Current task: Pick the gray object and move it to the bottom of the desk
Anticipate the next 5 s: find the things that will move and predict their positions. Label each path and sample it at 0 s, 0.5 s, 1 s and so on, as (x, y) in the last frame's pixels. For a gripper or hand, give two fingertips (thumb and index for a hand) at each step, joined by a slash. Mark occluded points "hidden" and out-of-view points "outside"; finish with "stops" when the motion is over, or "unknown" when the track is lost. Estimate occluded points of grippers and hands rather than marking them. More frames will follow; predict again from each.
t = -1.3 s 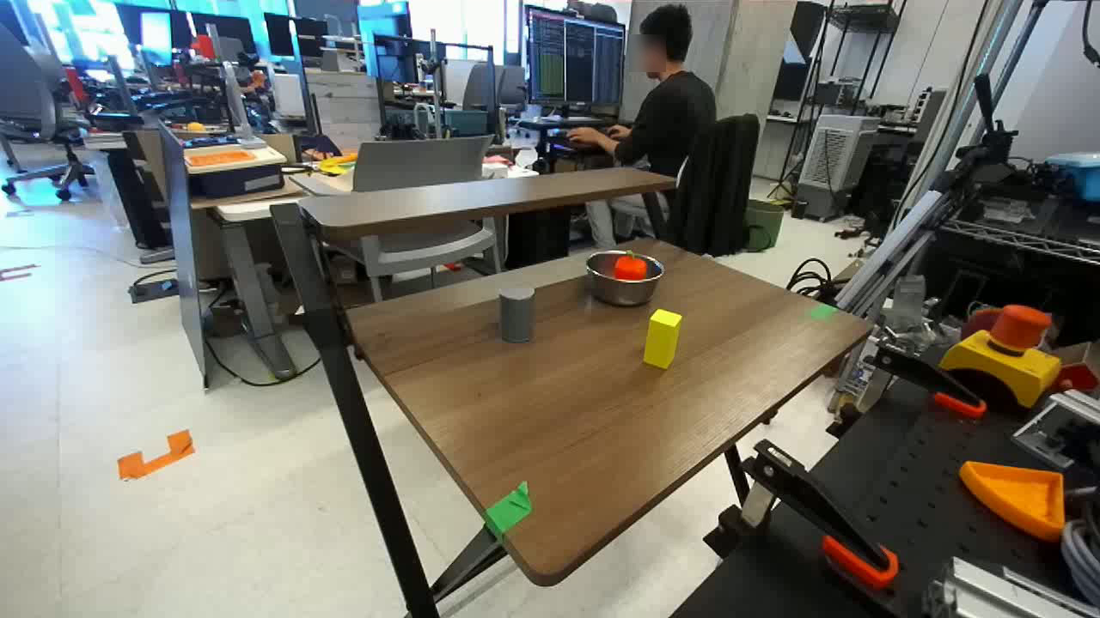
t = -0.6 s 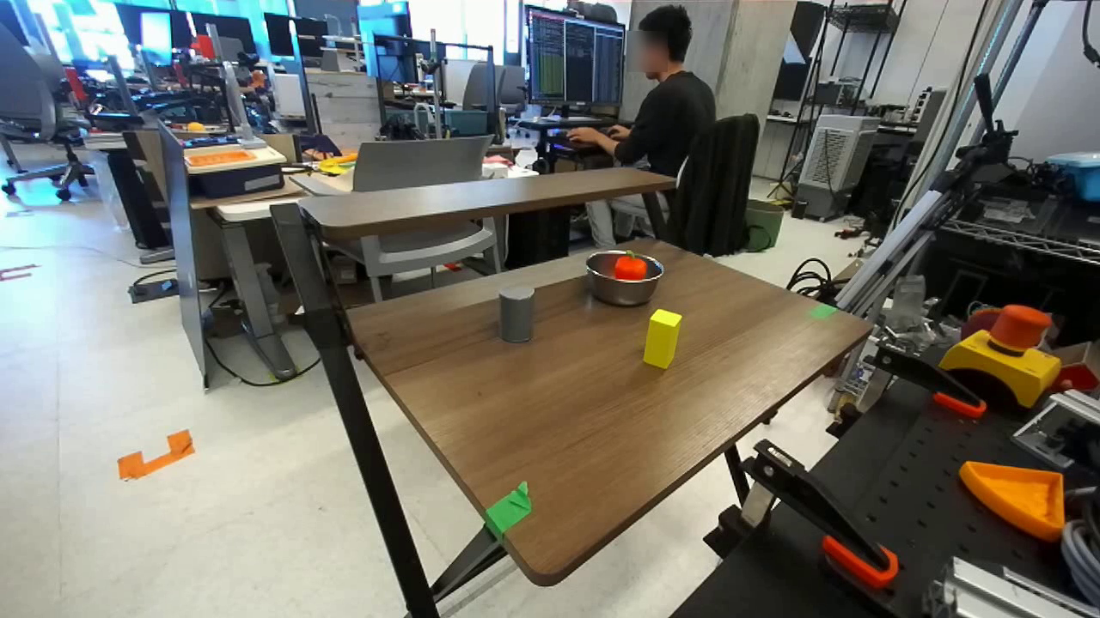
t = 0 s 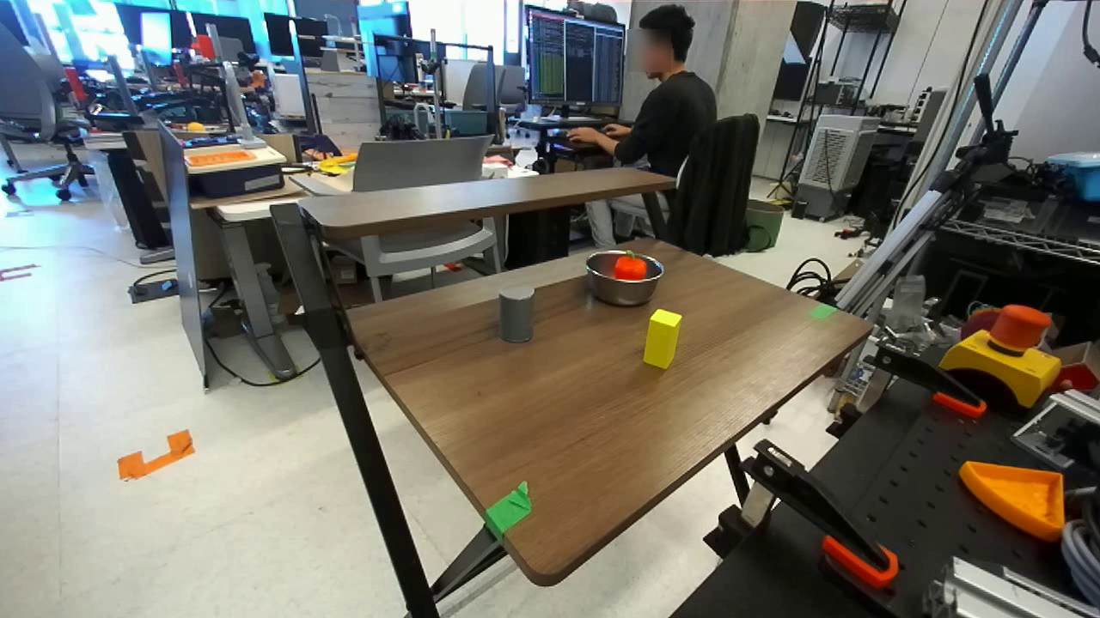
robot gripper: outside outside outside (766, 53)/(848, 83) (593, 160)/(677, 163) (513, 223)/(593, 218) (494, 265)/(571, 254) (480, 301)/(553, 286) (492, 313)/(547, 300) (495, 305)/(531, 295) (508, 312)/(544, 300)
human hand on the left: (577, 136)/(567, 134) (577, 136)/(567, 134) (577, 136)/(567, 134) (577, 136)/(567, 134) (577, 136)/(567, 134) outside outside (606, 143)/(599, 140) (593, 139)/(585, 136) (577, 136)/(567, 134) (578, 136)/(568, 134)
human hand on the right: (610, 134)/(603, 130) (610, 134)/(603, 130) (610, 134)/(603, 130) (617, 125)/(610, 120) outside (655, 81)/(653, 74) (655, 82)/(653, 75) (655, 82)/(653, 76) outside outside (619, 134)/(614, 130)

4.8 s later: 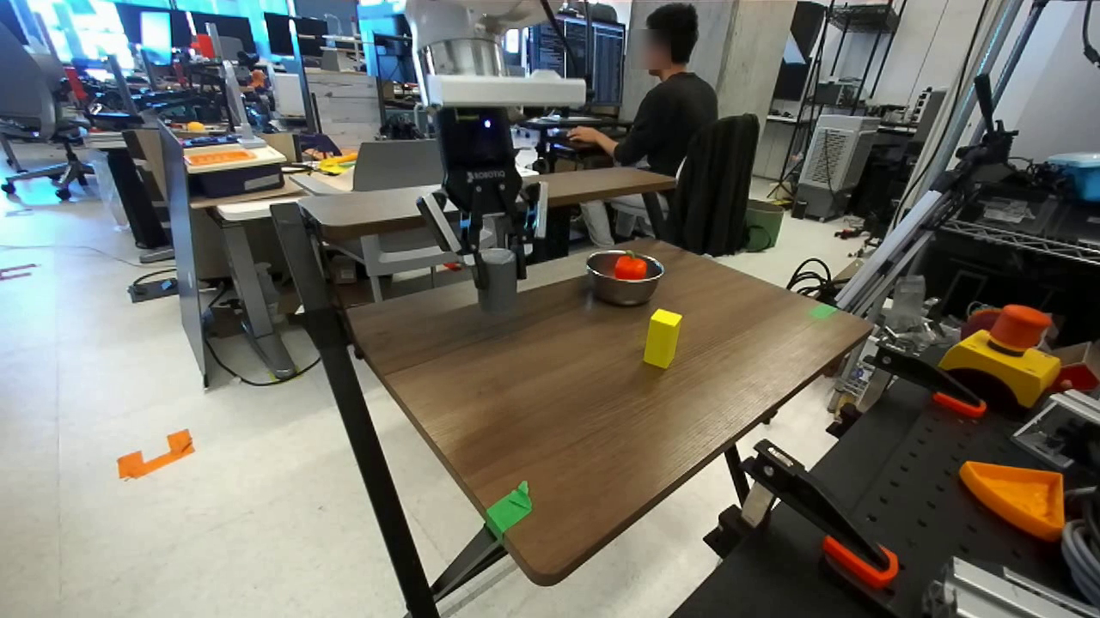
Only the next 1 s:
gray cylinder: (497, 280) (552, 336) (608, 393)
robot gripper: (483, 288)/(521, 278) (545, 348)/(579, 332) (607, 408)/(637, 386)

